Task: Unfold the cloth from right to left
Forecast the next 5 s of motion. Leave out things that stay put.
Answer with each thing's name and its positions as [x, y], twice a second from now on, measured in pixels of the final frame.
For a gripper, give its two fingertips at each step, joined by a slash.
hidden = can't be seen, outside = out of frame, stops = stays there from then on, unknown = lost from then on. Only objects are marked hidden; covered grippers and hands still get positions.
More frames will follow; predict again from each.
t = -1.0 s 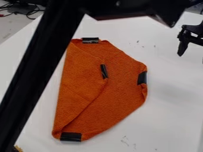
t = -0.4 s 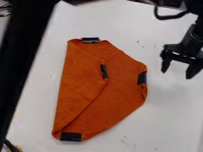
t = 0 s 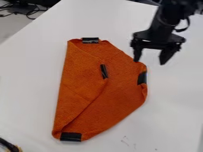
orange cloth with black tape: [95, 86] [95, 86] [95, 86] [95, 86] [95, 86] [97, 86] [98, 85] [96, 85] [93, 85] [87, 86] [84, 85]
black robot gripper: [136, 62]/[162, 65] [112, 62]/[137, 63] [98, 63]/[121, 63] [91, 68]/[113, 67] [90, 73]/[110, 72] [95, 73]/[108, 72] [103, 70]/[106, 70] [86, 59]/[89, 59] [67, 55]/[70, 55] [44, 64]/[47, 63] [31, 69]/[38, 68]

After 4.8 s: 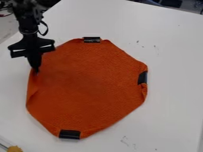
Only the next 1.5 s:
orange cloth with black tape: [85, 85] [83, 85] [82, 85] [80, 84]
black robot gripper: [35, 69]/[37, 68] [26, 69]/[39, 67] [12, 68]/[34, 67] [2, 66]/[24, 65]

